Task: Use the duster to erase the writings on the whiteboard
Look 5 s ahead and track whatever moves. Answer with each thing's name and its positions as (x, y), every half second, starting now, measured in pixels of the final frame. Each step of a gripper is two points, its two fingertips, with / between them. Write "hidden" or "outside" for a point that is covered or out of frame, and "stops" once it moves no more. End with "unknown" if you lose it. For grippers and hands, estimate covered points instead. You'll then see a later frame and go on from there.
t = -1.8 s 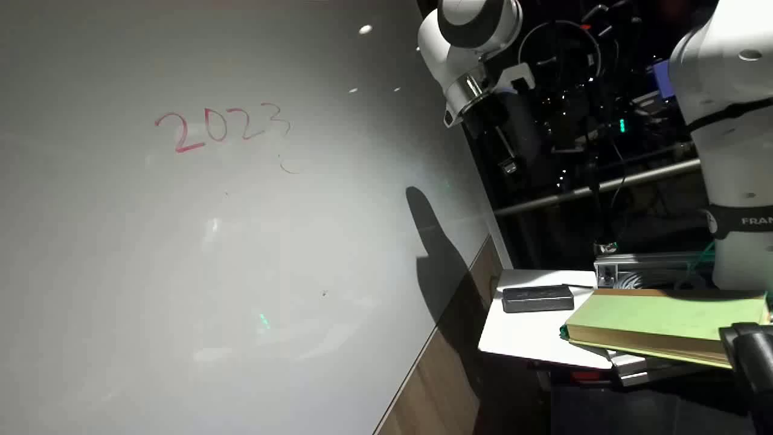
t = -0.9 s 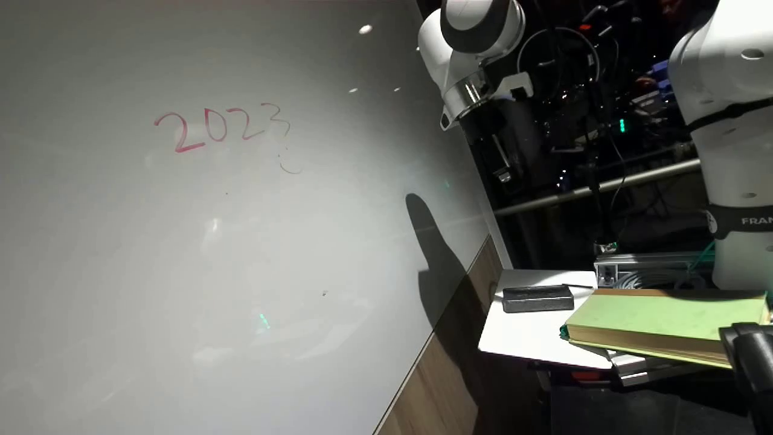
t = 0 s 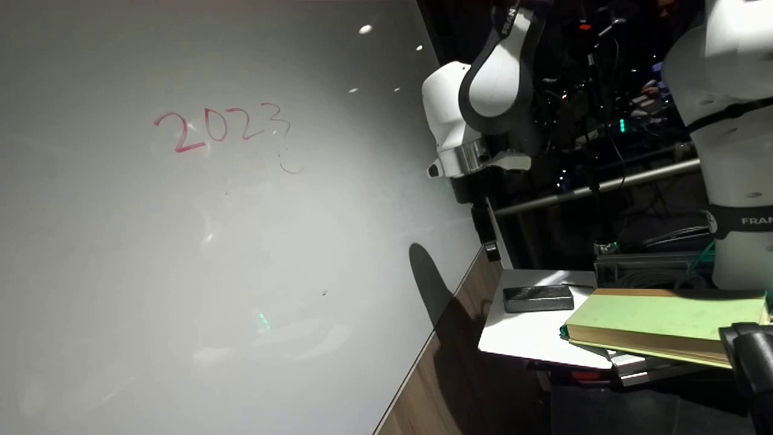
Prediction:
black whiteboard duster: (537, 298) (537, 298) (537, 298) (537, 299) (530, 300) (492, 286) (412, 212) (340, 162) (298, 163) (287, 160) (284, 136)
gripper: (490, 243)/(494, 259) (514, 258)/(523, 278) (526, 268)/(536, 289) (538, 283)/(549, 304) (530, 293)/(537, 306) (488, 282)/(493, 295) (419, 211)/(416, 219) (342, 148)/(330, 150) (309, 166)/(292, 168) (301, 162)/(285, 165) (310, 145)/(295, 149)

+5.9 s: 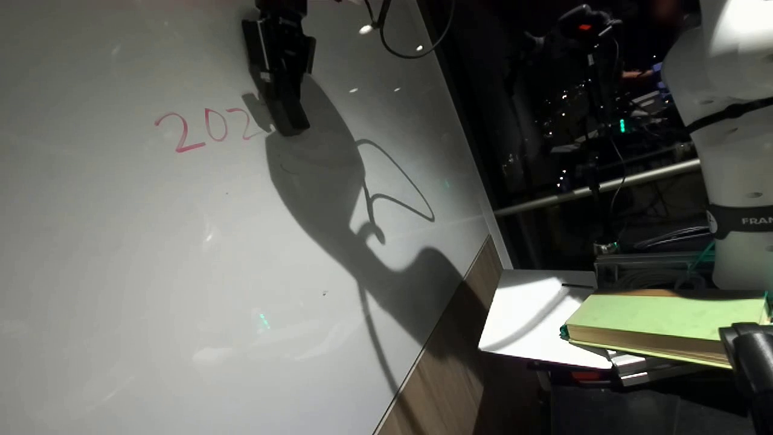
black whiteboard duster: (279, 94) (218, 106) (185, 115) (167, 125) (175, 130) (219, 121) (266, 108) (298, 107) (311, 117) (308, 136) (297, 155)
gripper: (294, 99)/(275, 99) (236, 105)/(208, 103) (204, 107)/(168, 104) (187, 116)/(151, 119) (179, 126)/(145, 131) (234, 116)/(208, 122) (281, 105)/(260, 111) (311, 104)/(294, 110) (322, 117)/(307, 124) (318, 135)/(303, 143) (309, 155)/(292, 164)

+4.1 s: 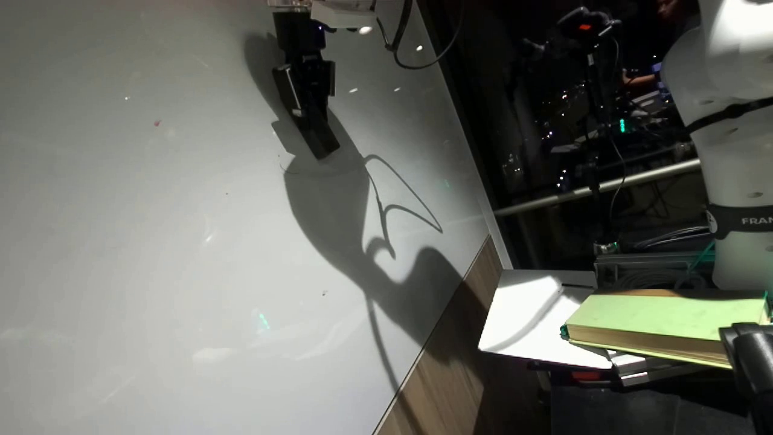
black whiteboard duster: (312, 121) (306, 141) (293, 160) (284, 174) (308, 186) (382, 202) (470, 207) (507, 233) (525, 267) (535, 287) (523, 288)
gripper: (322, 122)/(307, 129) (317, 141)/(302, 149) (304, 160)/(287, 169) (293, 170)/(276, 181) (298, 174)/(282, 185) (387, 198)/(379, 208) (484, 203)/(484, 213) (507, 222)/(509, 233) (526, 259)/(529, 272) (534, 280)/(539, 294) (521, 279)/(525, 294)

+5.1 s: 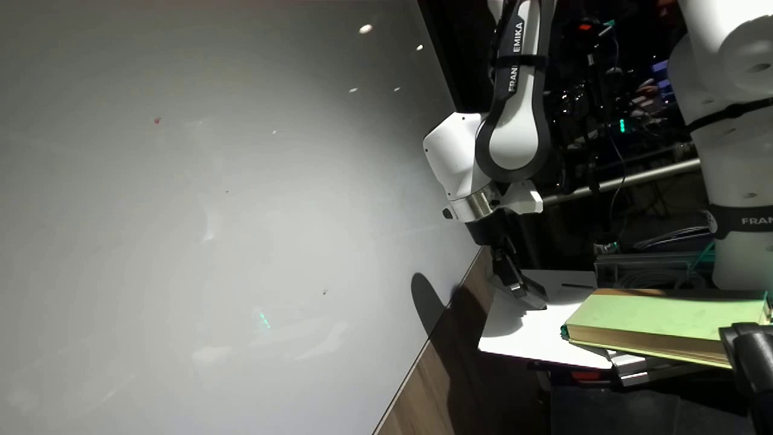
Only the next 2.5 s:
gripper: (517, 277)/(520, 295) (512, 272)/(517, 296) (496, 269)/(499, 290) (479, 237)/(487, 257) (504, 200)/(519, 212) (508, 197)/(524, 209)

